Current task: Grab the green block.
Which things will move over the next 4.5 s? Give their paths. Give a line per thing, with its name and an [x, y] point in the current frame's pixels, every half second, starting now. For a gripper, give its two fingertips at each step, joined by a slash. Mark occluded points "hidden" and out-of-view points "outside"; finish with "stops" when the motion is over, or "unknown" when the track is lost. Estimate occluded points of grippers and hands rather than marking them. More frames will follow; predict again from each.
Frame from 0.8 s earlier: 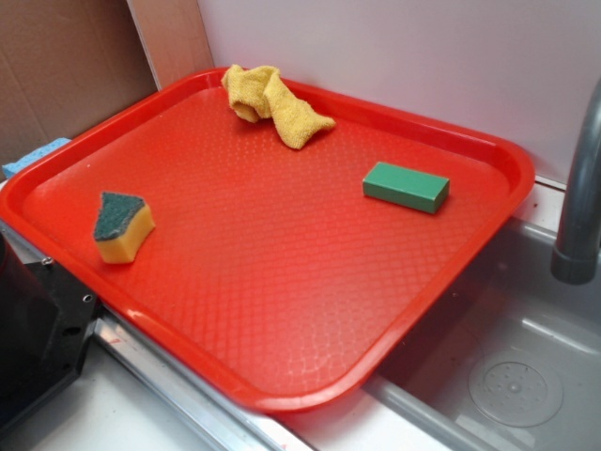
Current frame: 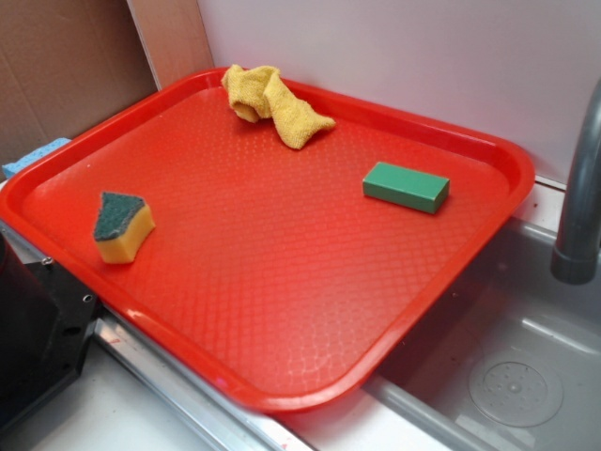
green block: [406, 187] [406, 187] [406, 187] [406, 187] [406, 187] [407, 186] [410, 184] [366, 128] [287, 64] [189, 21]
robot's right gripper: outside outside/[182, 10] [287, 24]/[275, 57] [346, 56]/[329, 100] [393, 118]/[369, 164] [411, 165]/[387, 206] [416, 180]/[397, 213] [381, 157]/[374, 195] [269, 47]/[291, 74] [158, 28]/[205, 41]

